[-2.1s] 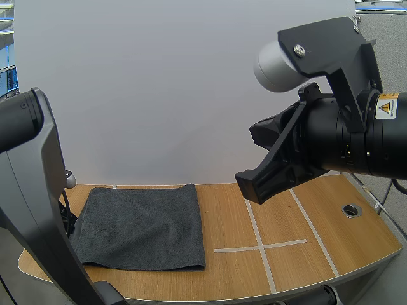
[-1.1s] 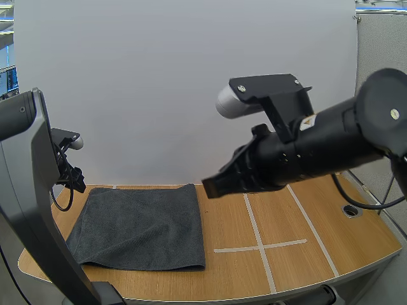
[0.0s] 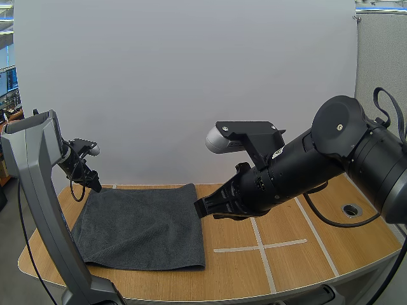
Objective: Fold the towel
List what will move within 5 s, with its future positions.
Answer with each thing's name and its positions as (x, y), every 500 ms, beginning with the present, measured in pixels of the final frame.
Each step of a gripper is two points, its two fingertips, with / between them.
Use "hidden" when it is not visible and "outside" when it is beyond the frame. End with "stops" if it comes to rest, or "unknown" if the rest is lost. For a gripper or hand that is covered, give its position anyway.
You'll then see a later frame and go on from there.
robot's left gripper: (86, 183)/(101, 188) (85, 182)/(99, 186) (89, 188)/(103, 191) (89, 191)/(103, 194) (94, 191)/(108, 194) (92, 191)/(105, 196) (92, 193)/(106, 198) (97, 194)/(102, 195) (94, 192)/(98, 193) (93, 191)/(97, 192) (98, 182)/(102, 184)

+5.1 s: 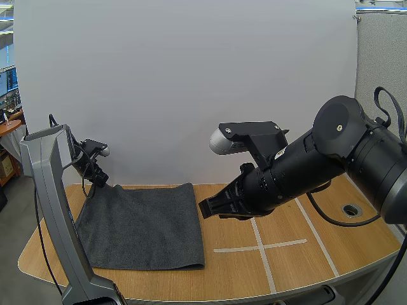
robot's left gripper: (99, 181)/(104, 183) (96, 181)/(100, 184) (94, 180)/(100, 183) (90, 177)/(104, 183) (76, 182)/(90, 185) (61, 205)/(74, 210) (60, 242)/(73, 247) (66, 250)/(79, 256) (61, 248)/(75, 254) (67, 252)/(80, 257) (71, 252)/(83, 255)
robot's right gripper: (219, 212)/(219, 212) (220, 212)/(220, 212) (221, 211)/(221, 211) (223, 212)/(223, 212) (227, 213)/(227, 213) stops

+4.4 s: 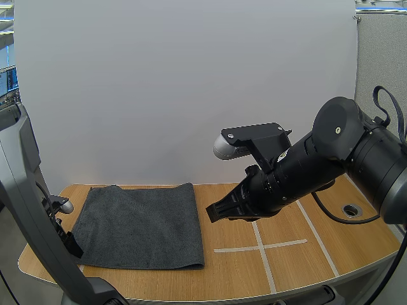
robot's left gripper: (66, 252)/(79, 257) (71, 252)/(84, 256) (66, 247)/(79, 252) (68, 248)/(76, 251) (66, 249)/(74, 252) (65, 248)/(77, 253) (67, 248)/(80, 252) stops

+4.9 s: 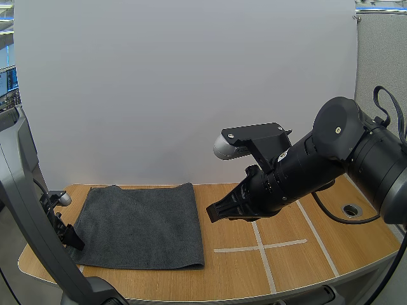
robot's left gripper: (67, 245)/(80, 249) (71, 248)/(83, 251) (74, 248)/(78, 249) (71, 247)/(74, 249) (65, 243)/(69, 244) (64, 244)/(68, 246) (61, 243)/(71, 247) (60, 241)/(74, 246) (67, 235)/(69, 235) (74, 242)/(74, 242) (78, 251)/(78, 251)

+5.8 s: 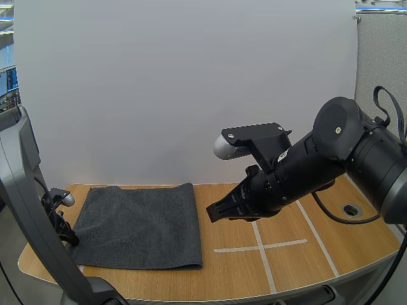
dark gray towel: (139, 227) (139, 227) (139, 227) (139, 227) (139, 227) (139, 227) (139, 227) (139, 228) (140, 229) (155, 230) (178, 231)
robot's left gripper: (72, 244)/(72, 244) (74, 243)/(74, 243) (66, 189)/(66, 189) (60, 149)/(60, 149) (60, 147)/(60, 147) (60, 147)/(60, 147) (87, 140)/(87, 140) (88, 136)/(88, 136) stops
robot's right gripper: (229, 213)/(229, 213) (229, 213)/(229, 213) (228, 215)/(228, 215) (223, 214)/(223, 214) (198, 207)/(215, 206) (191, 212)/(208, 212) (188, 216)/(204, 217) (181, 217)/(197, 220) (189, 222)/(190, 222) (210, 224)/(210, 224) (243, 215)/(243, 215)

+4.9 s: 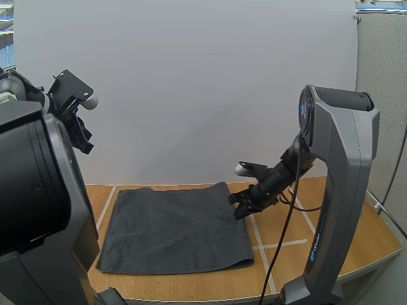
dark gray towel: (175, 231) (191, 230) (208, 229) (214, 229) stops
robot's left gripper: (88, 136)/(88, 136) (88, 136)/(88, 136) (88, 136)/(88, 136) (88, 136)/(88, 136) (88, 136)/(88, 136) (88, 136)/(88, 136) (99, 134)/(99, 134) (132, 119)/(132, 119) (133, 112)/(133, 112) (134, 103)/(134, 103) (134, 101)/(134, 101)
robot's right gripper: (239, 216)/(240, 216) (265, 216)/(266, 216) (271, 216)/(272, 216) (276, 212)/(276, 212) (277, 213)/(277, 213) (268, 215)/(284, 215) (267, 204)/(287, 203) (264, 192)/(285, 194) (270, 171)/(289, 172) (264, 173)/(280, 175) (259, 174)/(276, 175)

